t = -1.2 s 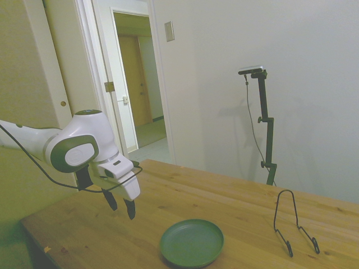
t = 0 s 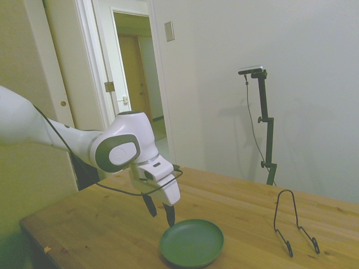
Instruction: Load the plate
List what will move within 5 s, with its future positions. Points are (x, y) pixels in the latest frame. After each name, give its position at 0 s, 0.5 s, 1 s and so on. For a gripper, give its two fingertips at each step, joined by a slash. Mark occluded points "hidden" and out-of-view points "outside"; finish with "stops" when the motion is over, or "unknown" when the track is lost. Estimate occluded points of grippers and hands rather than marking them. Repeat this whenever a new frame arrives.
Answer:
green plate: (192, 243) (192, 243) (194, 244) (195, 245) (195, 248) (196, 246) (192, 213) (201, 195) (215, 184) (242, 185) (269, 186)
robot gripper: (154, 217)/(172, 227) (158, 230)/(175, 239) (164, 233)/(175, 239) (169, 236)/(175, 239) (173, 237)/(175, 238) (177, 228)/(179, 228) (174, 188)/(176, 189) (183, 169)/(186, 169) (196, 156)/(198, 156) (221, 156)/(224, 157) (247, 156)/(249, 157)

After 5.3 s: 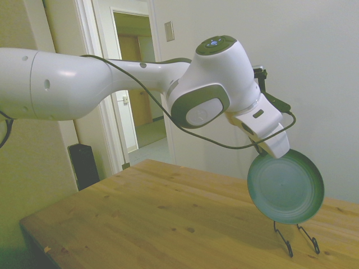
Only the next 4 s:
green plate: (286, 186) (290, 184) (292, 185) (296, 189) (303, 193) (301, 198) (298, 202) (296, 207) (290, 212)
robot gripper: (263, 156)/(265, 157) (267, 159)/(269, 161) (269, 163)/(272, 164) (273, 168)/(276, 169) (278, 175)/(281, 176) (277, 182)/(280, 183) (275, 186)/(279, 187) (271, 183)/(286, 193) (269, 181)/(289, 195)

